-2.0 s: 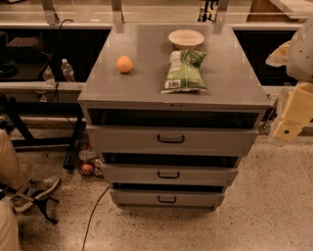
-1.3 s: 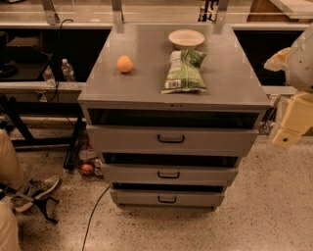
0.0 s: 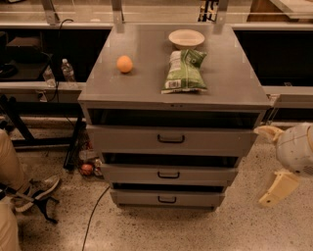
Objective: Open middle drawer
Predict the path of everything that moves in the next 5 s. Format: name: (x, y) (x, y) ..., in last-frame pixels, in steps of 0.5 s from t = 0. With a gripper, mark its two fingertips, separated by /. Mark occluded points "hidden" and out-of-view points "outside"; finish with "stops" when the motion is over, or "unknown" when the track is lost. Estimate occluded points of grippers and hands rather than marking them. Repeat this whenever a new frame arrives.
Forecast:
robot gripper: (254, 130)/(261, 204) (251, 135)/(256, 208) (243, 140)/(249, 209) (234, 146)/(242, 210) (231, 155)/(239, 214) (230, 161)/(238, 217) (229, 167)/(237, 220) (223, 169)/(231, 221) (218, 169)/(226, 218) (214, 165)/(218, 213) (209, 162)/(210, 207)

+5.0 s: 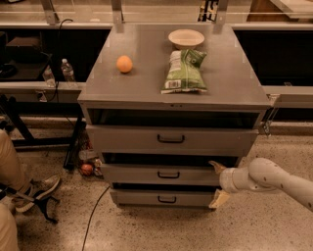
gray drawer with black handle: (169, 171) (169, 171) (169, 171) (169, 172) (169, 174) (169, 176) (169, 180) (169, 181) (169, 181) (169, 183) (169, 188)
robot gripper: (209, 162)/(210, 207) (208, 163)/(208, 203) (207, 164)/(205, 200) (206, 166)/(204, 196) (208, 172)/(206, 193) (209, 177)/(209, 190) (213, 185)/(214, 194) (213, 186)/(213, 195) (214, 186)/(213, 196) (215, 190)/(214, 201) (219, 201)/(217, 211)

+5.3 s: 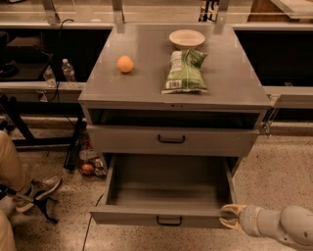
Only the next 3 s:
robot gripper: (221, 209)/(220, 219) (224, 214)/(222, 225) (227, 219)/(225, 231) (227, 219)/(225, 231) (232, 208)/(228, 234) (240, 191)/(232, 239) (246, 173)/(236, 228)

